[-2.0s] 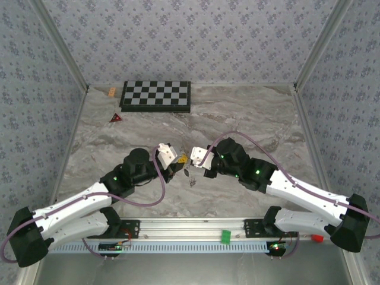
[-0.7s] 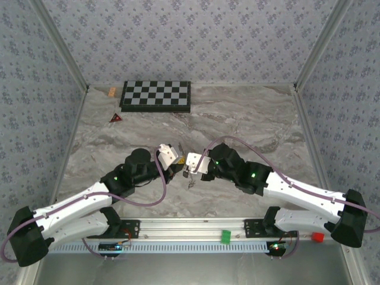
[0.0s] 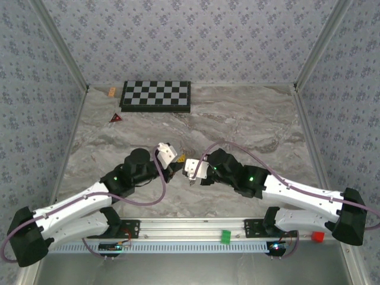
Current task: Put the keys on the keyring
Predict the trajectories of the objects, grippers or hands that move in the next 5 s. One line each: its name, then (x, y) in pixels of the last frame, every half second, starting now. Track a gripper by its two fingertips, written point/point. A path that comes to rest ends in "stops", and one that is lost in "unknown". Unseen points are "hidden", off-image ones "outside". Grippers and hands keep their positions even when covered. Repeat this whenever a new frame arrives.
metal keyring with keys: (186, 165) (186, 165) (194, 165) (195, 165) (196, 164) (197, 164) (197, 164) (197, 163) (197, 164) stops
robot's left gripper: (185, 157)/(185, 158) (184, 155)/(184, 156) (193, 155)/(193, 156) (194, 153)/(194, 153) (195, 155)/(195, 155) stops
robot's right gripper: (192, 164)/(192, 164) (195, 164)/(195, 164) (205, 157)/(205, 157) (207, 156)/(207, 156) (204, 157)/(204, 157) (203, 158)/(203, 158) (203, 158)/(203, 158) (203, 157)/(203, 157) (202, 158)/(202, 158) stops

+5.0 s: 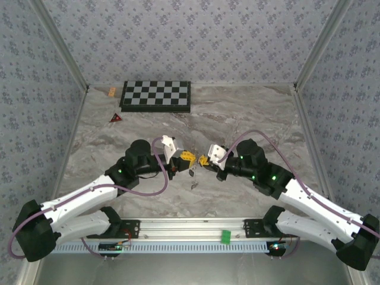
metal keyring with keys: (194, 166) (195, 167) (194, 167) (194, 167) (194, 166) (193, 162) (192, 156) stops
black-headed key: (199, 162) (199, 163) hidden hidden hidden hidden (197, 154) stops
robot's left gripper: (195, 157)/(195, 158) (195, 159)/(196, 159) (195, 161)/(195, 162) (195, 161)/(195, 161) (195, 158)/(195, 158) (194, 152)/(194, 152) (191, 144)/(191, 144) (191, 144)/(192, 145) (191, 144)/(191, 145) (191, 144)/(192, 145) (189, 143)/(192, 148)
robot's right gripper: (200, 160)/(200, 160) (200, 161)/(200, 161) (200, 163)/(200, 163) (199, 165)/(199, 165) (198, 167)/(199, 163) (204, 166)/(208, 158) (203, 151)/(207, 145) (195, 152)/(198, 146) (194, 148)/(195, 146) stops

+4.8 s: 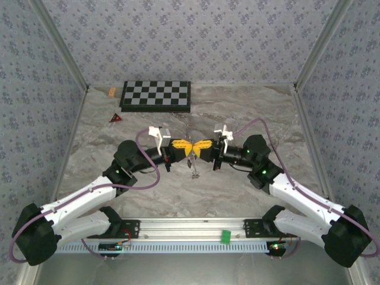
metal keyring with keys: (192, 156) (197, 154) (196, 159) (195, 163) (193, 164) (192, 165) (191, 165) (192, 162) stops
black-headed key: (194, 155) (200, 156) (198, 159) (197, 162) (196, 163) (196, 164) (195, 163) (195, 160) (195, 157) stops
robot's left gripper: (191, 144)/(191, 145) (185, 144)/(188, 149) (186, 150)/(189, 155) (188, 155)/(191, 159) (188, 155)/(191, 159) (189, 156)/(191, 159) (192, 158)/(192, 159) (191, 155)/(191, 155) (191, 151)/(191, 151) stops
robot's right gripper: (194, 147)/(194, 147) (199, 147)/(199, 147) (198, 153)/(198, 153) (196, 156)/(196, 156) (195, 156)/(195, 156) (194, 159)/(194, 159) (195, 159)/(195, 159) (200, 161)/(202, 155) (201, 156)/(205, 149) (198, 152)/(200, 148) (197, 152)/(198, 148)

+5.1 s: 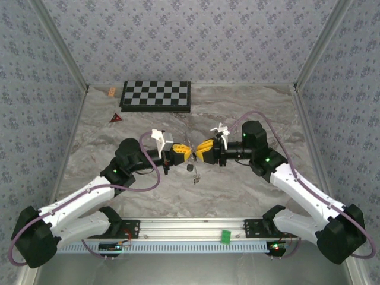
robot's left gripper: (190, 150)/(190, 150) (190, 150)/(190, 150) (190, 150)/(190, 150) (191, 149)/(191, 150) (191, 149)/(191, 149) (191, 149)/(191, 149) (191, 148)/(191, 149) (188, 146)/(190, 149) (184, 147)/(186, 152) (186, 151)/(188, 155) (187, 153)/(189, 158)
robot's right gripper: (197, 153)/(198, 149) (197, 153)/(197, 151) (197, 152)/(197, 152) (195, 153)/(195, 153) (198, 154)/(200, 149) (195, 151)/(196, 146) (193, 150)/(193, 150) (194, 150)/(194, 150) (197, 148)/(197, 148) (195, 153)/(195, 153) (193, 156)/(193, 156)

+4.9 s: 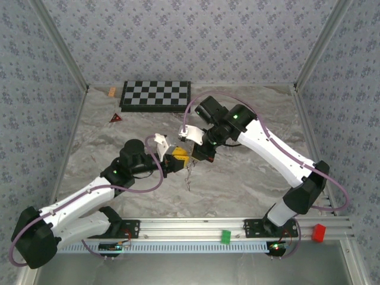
black-headed key: (194, 163) (194, 164) (194, 166) (194, 167) (194, 168) (193, 161) (191, 156) (190, 154) (190, 154) (190, 156) (190, 158)
robot's left gripper: (187, 153)/(189, 157) (186, 152)/(189, 159) (186, 151)/(188, 158) (189, 158)/(189, 158) (190, 158)/(190, 159) (187, 154)/(187, 154) (185, 145)/(185, 146) stops
robot's right gripper: (194, 156)/(194, 156) (193, 157)/(193, 157) (191, 158)/(191, 158) (192, 159)/(192, 159) (193, 160)/(193, 160) (200, 158)/(202, 151) (199, 148)/(201, 142) (194, 146)/(196, 142) (194, 145)/(194, 143) (193, 146)/(193, 146) (192, 148)/(192, 148)

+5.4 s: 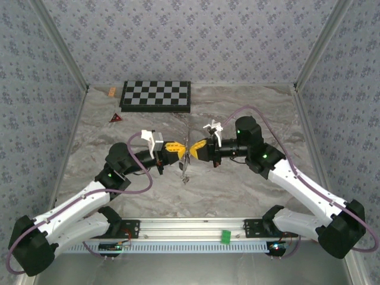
metal keyring with keys: (186, 159) (185, 158) (184, 157) (183, 159) (184, 158) (187, 158) (190, 157) (192, 158) (194, 160) (194, 162) (192, 164)
black-headed key: (189, 159) (187, 159) (187, 158) (188, 157) (187, 156) (190, 158) (193, 159) (195, 161) (196, 163) (197, 164) (196, 166)
robot's left gripper: (184, 147)/(185, 147) (184, 147)/(184, 147) (184, 145)/(184, 146) (184, 144)/(184, 145) (183, 144)/(183, 144) (183, 144)/(184, 144) (182, 142)/(185, 148) (183, 145)/(186, 151) (185, 147)/(188, 153) (187, 150)/(190, 155) (189, 151)/(191, 157)
robot's right gripper: (190, 151)/(190, 151) (190, 152)/(191, 149) (192, 149)/(193, 144) (187, 149)/(188, 145) (186, 148)/(186, 148) (186, 148)/(186, 148) (192, 149)/(192, 149) (196, 148)/(196, 148) (195, 152)/(195, 152) (197, 156)/(197, 156) (196, 158)/(196, 158)

